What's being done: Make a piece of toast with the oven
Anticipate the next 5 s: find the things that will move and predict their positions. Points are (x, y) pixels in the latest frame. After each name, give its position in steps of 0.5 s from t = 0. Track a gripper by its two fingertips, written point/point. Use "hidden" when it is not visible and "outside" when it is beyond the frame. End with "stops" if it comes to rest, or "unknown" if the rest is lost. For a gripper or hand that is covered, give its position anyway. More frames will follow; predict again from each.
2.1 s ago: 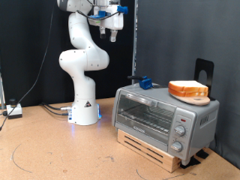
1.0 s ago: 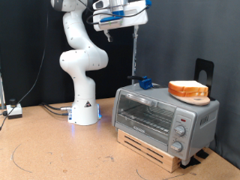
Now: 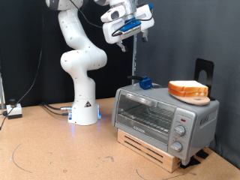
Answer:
glass toaster oven door with handle: (144, 117) (144, 117) (144, 117) (144, 117) (144, 117) (144, 117) (143, 118) (141, 120) (138, 123) (136, 125) (136, 126)
gripper: (126, 50)/(144, 42) (126, 65)/(144, 57) (126, 76)/(143, 67) (125, 81)/(141, 73) (122, 86)/(137, 78) (119, 94)/(135, 86) (115, 102)/(131, 95) (105, 105)/(123, 98) (97, 110)/(116, 105) (97, 118)/(117, 112) (101, 122)/(121, 116)

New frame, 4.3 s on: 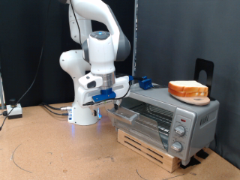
glass toaster oven door with handle: (136, 125) (136, 126) (136, 126) (135, 126) (132, 133) (129, 139) (126, 147) (125, 150) stops
gripper: (96, 114)/(115, 109) (99, 121)/(119, 115) (104, 121)/(124, 115) (103, 121)/(122, 116) (96, 127)/(116, 123) (83, 138)/(104, 135) (76, 151)/(97, 149) (69, 153)/(91, 150) (67, 145)/(89, 142) (89, 131)/(107, 119) (95, 113)/(112, 100)

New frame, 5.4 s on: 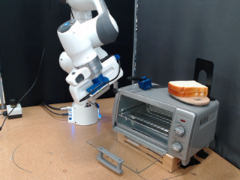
gripper: (98, 106)/(115, 94) (125, 88)/(132, 72) (131, 75)/(131, 61) (147, 61)/(142, 52) (150, 51)/(143, 45) (147, 50)/(137, 45) (140, 49)/(131, 46) (143, 58)/(133, 55) (145, 73)/(135, 67) (146, 82)/(135, 76) (150, 85)/(139, 80)

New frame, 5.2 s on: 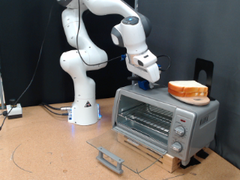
black-handled fork with blue grip block: (146, 83) (146, 83) (148, 81) (146, 71) (141, 73) (123, 76) (123, 77) (125, 79) (130, 81) (135, 83) (138, 84)
gripper: (150, 86)/(140, 81) (149, 86)/(142, 82) (150, 83)/(144, 81) (149, 73)/(143, 71) (141, 75)/(138, 73) (122, 79)/(121, 77) (119, 80)/(118, 77) (125, 84)/(121, 81) (127, 87)/(124, 84) (134, 87)/(130, 84) (139, 87)/(136, 84)

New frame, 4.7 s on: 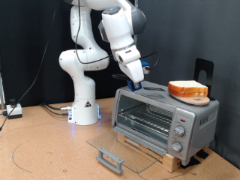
black-handled fork with blue grip block: (136, 84) (140, 83) (143, 83) (145, 83) (150, 83) (158, 83) (165, 84) (165, 81) (157, 80) (145, 80) (130, 82)
slice of white bread: (188, 86) (188, 86) (188, 86) (188, 86) (188, 86) (189, 86) (191, 85) (190, 80) (183, 78) (172, 79) (157, 80)
gripper: (137, 87)/(133, 84) (141, 87)/(138, 84) (143, 85)/(140, 82) (145, 86)/(141, 83) (149, 87)/(146, 84) (158, 86)/(154, 83) (164, 87)/(160, 84) (166, 84)/(163, 82) (161, 82)/(158, 79) (146, 83)/(144, 81) (121, 85)/(118, 82)

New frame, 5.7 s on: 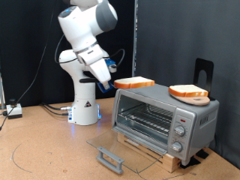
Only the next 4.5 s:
black-handled fork with blue grip block: (108, 84) (88, 92) (84, 99) (81, 115) (95, 118) (113, 117) (121, 116) (115, 117) (110, 116) (107, 114)
slice of white bread: (134, 83) (115, 91) (111, 100) (107, 118) (120, 119) (135, 119) (143, 118) stops
gripper: (107, 88)/(104, 85) (87, 95)/(85, 92) (83, 102)/(81, 99) (79, 118)/(77, 114) (94, 122)/(90, 118) (112, 121)/(108, 117) (122, 120)/(117, 117) (117, 120)/(112, 117) (111, 120)/(106, 117) (108, 118)/(103, 115)

